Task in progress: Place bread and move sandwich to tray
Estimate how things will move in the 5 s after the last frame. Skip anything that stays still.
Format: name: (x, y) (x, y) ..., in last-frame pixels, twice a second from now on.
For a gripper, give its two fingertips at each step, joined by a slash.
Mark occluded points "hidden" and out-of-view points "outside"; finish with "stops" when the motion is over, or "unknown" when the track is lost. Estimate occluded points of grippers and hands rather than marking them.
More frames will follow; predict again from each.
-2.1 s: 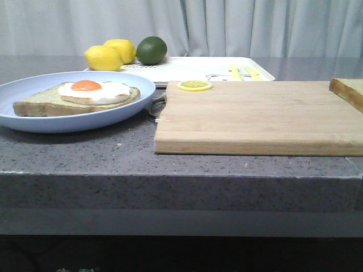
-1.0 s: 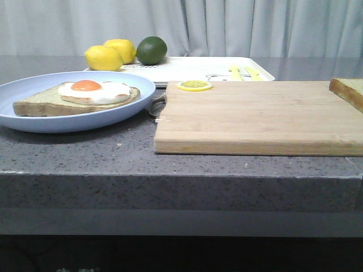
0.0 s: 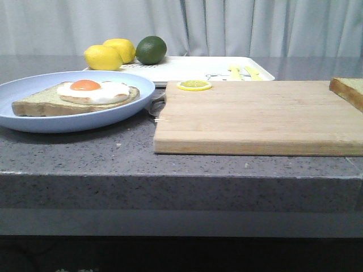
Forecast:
plain bread slice: (361, 94) (361, 94) (361, 94) (361, 94) (361, 94) (361, 94) (356, 94) (352, 95) (334, 60) (239, 11) (102, 20)

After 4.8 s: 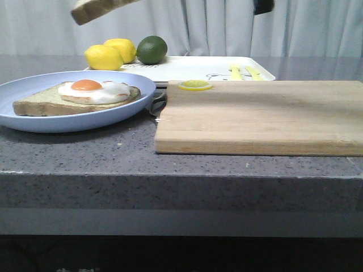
plain bread slice: (118, 1) (77, 52) (67, 74) (72, 79) (76, 77) stops
robot's right gripper: outside (125, 27)/(128, 33) (120, 58)/(123, 65) (125, 64)/(131, 77) (132, 48)/(150, 87) outside/(227, 12) outside outside outside outside outside

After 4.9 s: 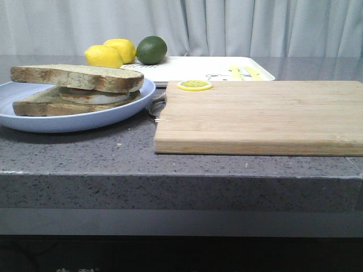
plain bread slice: (77, 78) (77, 78) (76, 78) (75, 78) (85, 63) (125, 27) (150, 23) (165, 35) (175, 40) (180, 46) (183, 50)
light blue plate: (71, 102) (71, 102) (70, 102) (69, 101) (71, 83) (111, 47) (139, 40) (156, 50) (167, 55) (172, 62) (173, 66)
toast slice: (75, 102) (75, 102) (74, 102) (73, 101) (75, 85) (115, 47) (143, 42) (159, 54) (170, 59) (175, 63) (176, 65)
fried egg: (94, 92) (94, 92) (93, 92) (92, 92) (96, 82) (133, 44) (157, 38) (172, 49) (182, 54) (186, 58) (187, 60)
robot's left gripper: outside outside/(11, 85) outside/(20, 104) (4, 108)/(10, 107) (10, 66)/(13, 66) (58, 8)/(60, 7) (102, 26)/(103, 25) (114, 42)/(115, 42) (135, 54)/(136, 54) (133, 56)/(137, 54) (129, 51)/(147, 40)

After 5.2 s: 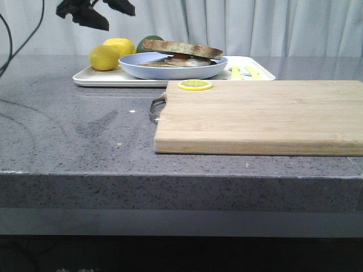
robot's left gripper: (119, 30)/(137, 18) (135, 16)/(136, 15) outside outside outside outside outside outside outside outside outside

